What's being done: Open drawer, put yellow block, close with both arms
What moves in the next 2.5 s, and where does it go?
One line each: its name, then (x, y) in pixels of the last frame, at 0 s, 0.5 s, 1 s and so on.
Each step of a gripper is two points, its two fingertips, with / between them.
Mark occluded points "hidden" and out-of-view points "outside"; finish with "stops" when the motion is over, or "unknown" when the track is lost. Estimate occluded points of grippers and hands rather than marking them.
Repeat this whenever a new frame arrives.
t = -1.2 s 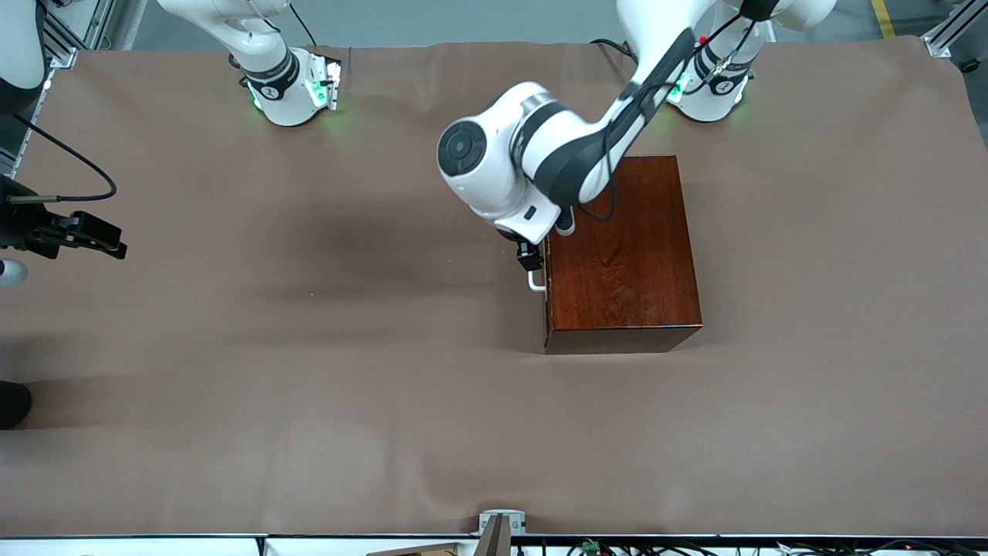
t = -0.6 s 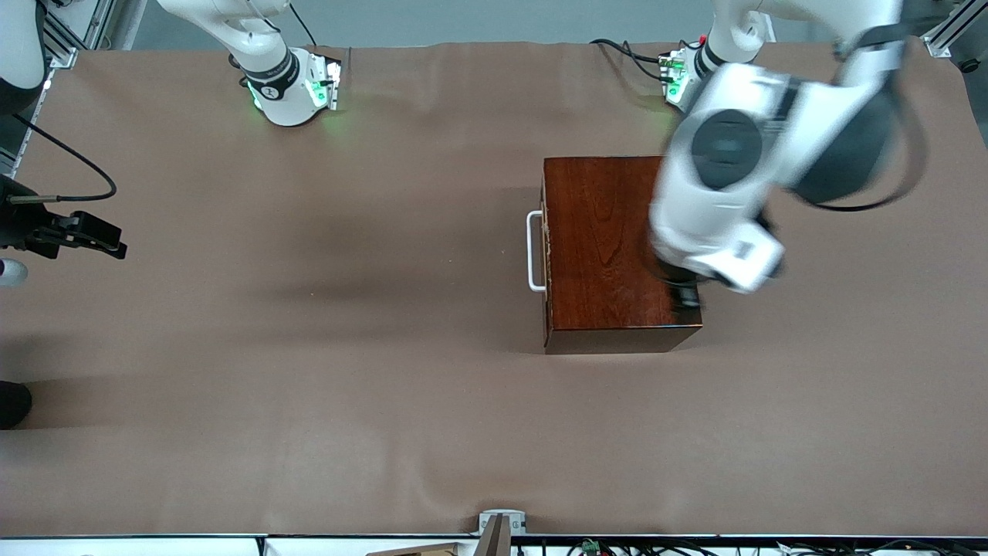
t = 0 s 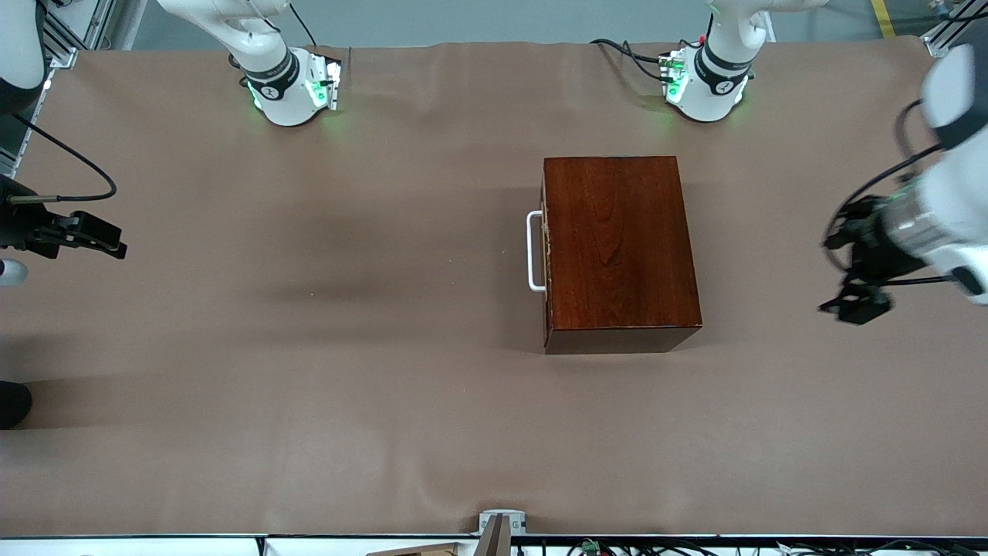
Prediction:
robot's left gripper: (829, 307)/(832, 248) (856, 250)/(888, 205) (846, 216)/(904, 197) (832, 191)/(897, 190) stops

